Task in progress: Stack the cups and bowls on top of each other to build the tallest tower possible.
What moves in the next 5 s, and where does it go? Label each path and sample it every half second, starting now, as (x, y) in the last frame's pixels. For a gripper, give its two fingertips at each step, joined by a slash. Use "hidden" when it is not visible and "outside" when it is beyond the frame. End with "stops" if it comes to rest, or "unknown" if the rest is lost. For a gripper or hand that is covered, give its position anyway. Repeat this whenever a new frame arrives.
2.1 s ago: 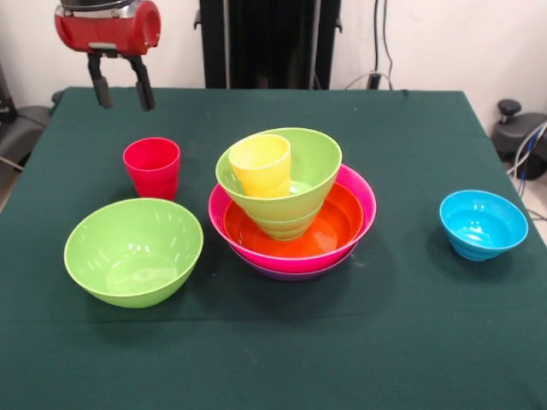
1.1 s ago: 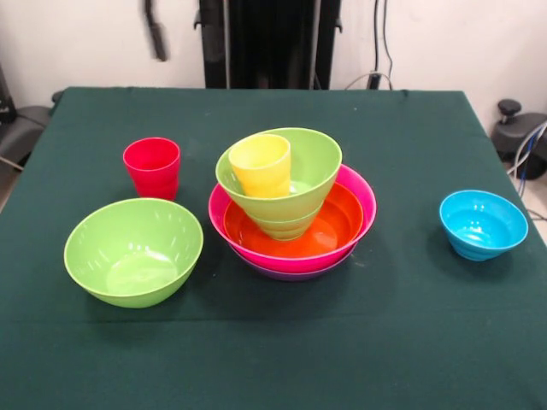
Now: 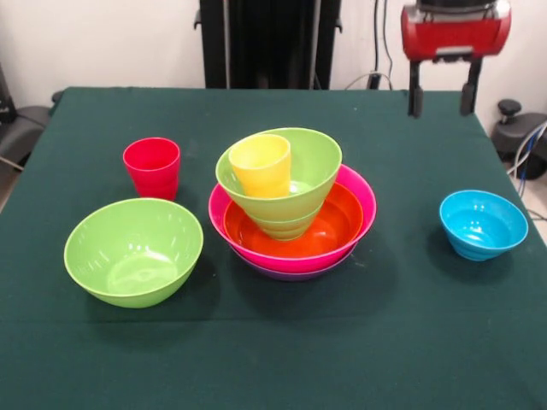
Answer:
yellow cup: (262, 167) (262, 167) (255, 169) (261, 167) (262, 166) (265, 166) (263, 166) (263, 166) (263, 166) (265, 166) (273, 161)
red robot gripper: (415, 116)/(467, 114) (368, 158)/(414, 160) (335, 192)/(378, 197) (344, 197)/(386, 203) (344, 178)/(389, 185) (326, 118)/(376, 128) (372, 102)/(426, 110) (406, 129)/(459, 134) (384, 173)/(432, 180) (362, 202)/(406, 213) (367, 210)/(410, 221)

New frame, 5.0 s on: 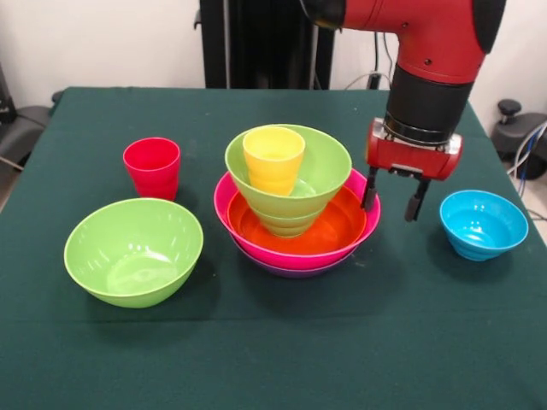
red robot gripper: (367, 210)/(410, 220) (372, 202)/(418, 213) (384, 164)/(436, 174) (400, 140)/(457, 151) (418, 163)/(473, 173) (420, 197)/(471, 207) (415, 220)/(462, 230) (417, 230)/(464, 240) (430, 233)/(478, 244) (444, 227)/(495, 238) (464, 207)/(518, 216)

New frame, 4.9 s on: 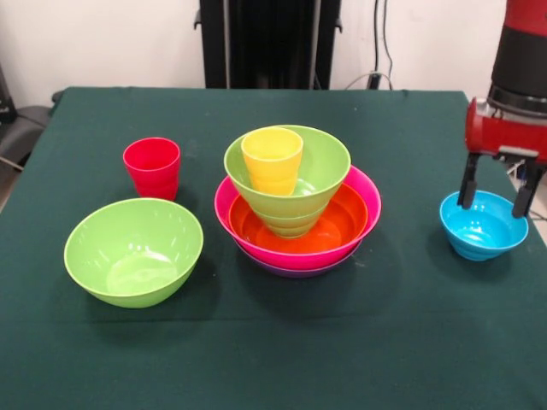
small blue bowl: (483, 225) (483, 225) (483, 225) (483, 225) (483, 225) (483, 225) (483, 225) (484, 227) (490, 232) (491, 234) (499, 237)
red robot gripper: (464, 208)/(519, 217) (461, 202)/(515, 210) (454, 210)/(505, 219) (445, 215)/(494, 223) (441, 215)/(489, 223) (434, 217)/(481, 226) (425, 221)/(470, 230) (417, 231)/(460, 238) (421, 240)/(466, 244) (423, 242)/(468, 246) (447, 244)/(471, 237)

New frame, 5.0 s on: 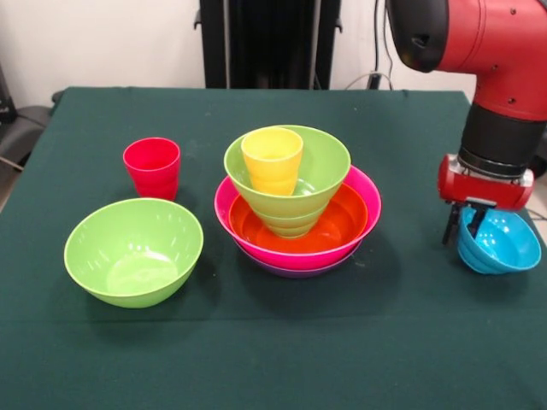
small blue bowl: (499, 237) (501, 240) (509, 172) (537, 63) hidden (380, 2) (355, 3) (356, 9) (351, 13) (320, 18) (311, 30)
red robot gripper: (447, 244)/(471, 237) (453, 245)/(474, 237) (462, 179)/(485, 166) (494, 72)/(521, 47) outside outside outside (304, 12)/(326, 10) (301, 18)/(321, 16) (270, 25)/(290, 23) (263, 39)/(283, 37)

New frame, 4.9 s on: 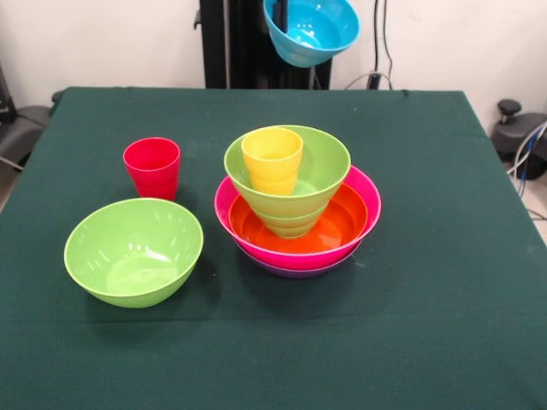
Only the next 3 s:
small blue bowl: (311, 26) (313, 45) (304, 50) (301, 52) (297, 64) (292, 84) (291, 93)
red robot gripper: (262, 35)/(282, 32) (268, 56)/(285, 54) (259, 61)/(276, 60) (255, 63)/(272, 62) (250, 76)/(268, 75) (247, 97)/(263, 96) (246, 106)/(262, 104)

